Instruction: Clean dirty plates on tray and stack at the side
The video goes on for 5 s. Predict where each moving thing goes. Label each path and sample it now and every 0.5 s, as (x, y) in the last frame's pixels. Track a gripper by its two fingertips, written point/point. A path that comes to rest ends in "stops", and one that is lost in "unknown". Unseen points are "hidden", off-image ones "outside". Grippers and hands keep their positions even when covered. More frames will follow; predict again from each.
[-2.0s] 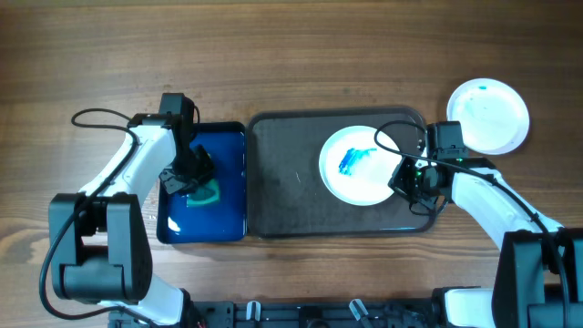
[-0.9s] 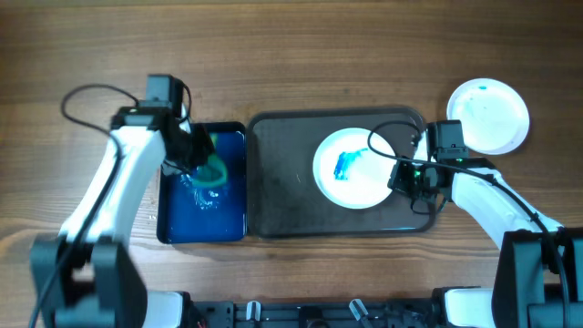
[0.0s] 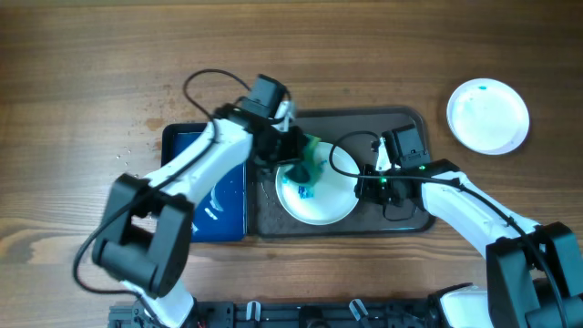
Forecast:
green sponge: (305, 164) (324, 181) (308, 187) (330, 190) (303, 178) (316, 186) (330, 186) (307, 171) (332, 184) (328, 190) (302, 188)
robot's left gripper: (305, 158)/(305, 158) (326, 176)/(326, 176) (297, 184)/(297, 184) (346, 195)/(346, 195) (287, 174)/(287, 174) (332, 196)/(332, 196) (326, 174)/(326, 174) (296, 166)/(296, 166) (351, 191)/(351, 191) (330, 200)/(330, 200) (297, 189)/(297, 189)

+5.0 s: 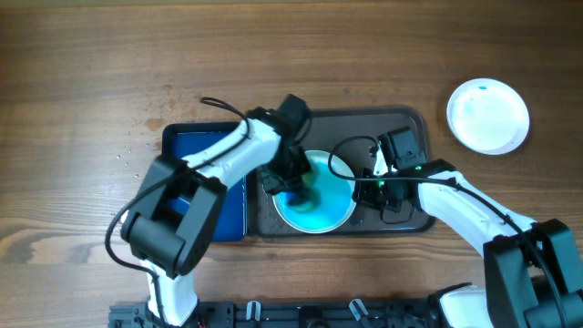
green sponge: (302, 188) (288, 179) (295, 166) (207, 173) (200, 180) (202, 187) (201, 186) (199, 183) stops
white plate: (314, 191) (312, 187) (317, 186) (316, 182) (316, 171) (315, 161) (312, 137) (316, 136) (319, 139) (299, 142) (252, 143)
robot's left gripper: (297, 189)/(297, 189) (282, 172)/(282, 172) (290, 157)/(290, 157) (188, 158)/(188, 158) (196, 178)/(197, 177) (195, 179)/(201, 176) (194, 179)/(203, 174) (180, 184)/(217, 163) (144, 157)/(188, 130) (104, 178)/(152, 146) (62, 211)/(99, 164)
robot's right gripper: (356, 197)/(356, 197) (355, 195)/(355, 195) (358, 198)/(358, 198) (358, 180)/(358, 180) (359, 166)/(359, 166) (356, 154)/(357, 154) (356, 135)/(357, 135) (360, 129)/(360, 129) (360, 131)/(360, 131) (343, 123)/(344, 123) (278, 135)/(279, 135)

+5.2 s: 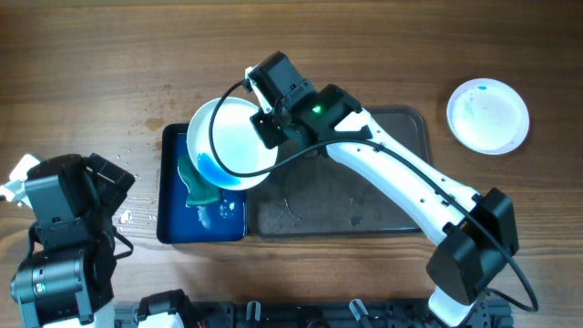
white plate: (232, 143) (223, 142) (215, 141) (206, 139) (217, 131) (270, 114) (406, 56) (513, 115) (483, 111) stops
robot's left gripper: (64, 213)/(102, 166) (66, 213)/(103, 166) (66, 213)/(103, 166) (66, 214)/(102, 166) (66, 214)/(102, 166) (66, 214)/(102, 166) (103, 198)/(137, 157) (124, 187)/(157, 149) (126, 188)/(159, 150) (161, 170)/(207, 152) (101, 194)/(159, 182)
robot's right gripper: (268, 119)/(269, 119) (243, 104)/(243, 104) (204, 113)/(204, 113) (187, 122)/(187, 122) (210, 107)/(210, 107) (280, 91)/(280, 91) (461, 55)/(461, 55) (547, 132)/(547, 132) (498, 113)/(525, 143) (437, 55)/(480, 68) (431, 83)/(502, 73)

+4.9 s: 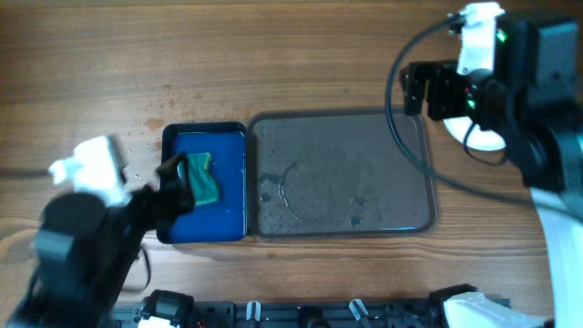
robot's left gripper: (126, 170)/(182, 155) (97, 237)/(156, 226) (97, 238)/(156, 227) (100, 248)/(159, 236) (100, 249)/(159, 236) (74, 225)/(132, 207) (103, 183)/(152, 172) (141, 170)/(181, 163) (158, 179)/(196, 171) stops
robot's right gripper: (404, 76)/(464, 69) (507, 196)/outside (503, 243)/(574, 251) stops

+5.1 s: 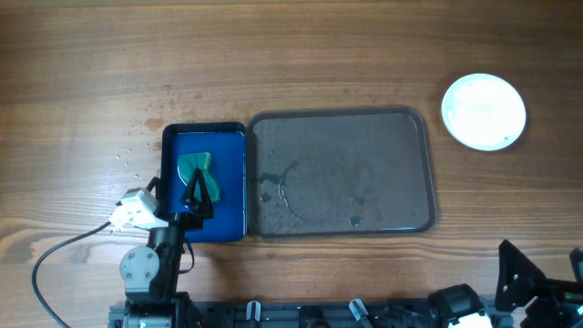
robot's left gripper: (158, 179)/(196, 171) (158, 179)/(196, 171) (158, 179)/(196, 171) (158, 179)/(196, 171) (158, 179)/(196, 171) (158, 179)/(196, 171) (158, 179)/(196, 171) (156, 178)/(196, 171) (156, 179)/(204, 179) (155, 180)/(202, 180) (147, 175)/(197, 175)
robot's right gripper: (503, 243)/(573, 252) (435, 140)/(489, 140) (401, 164)/(435, 160) (414, 166)/(447, 169) (408, 170)/(450, 167) (408, 172)/(457, 164) stops

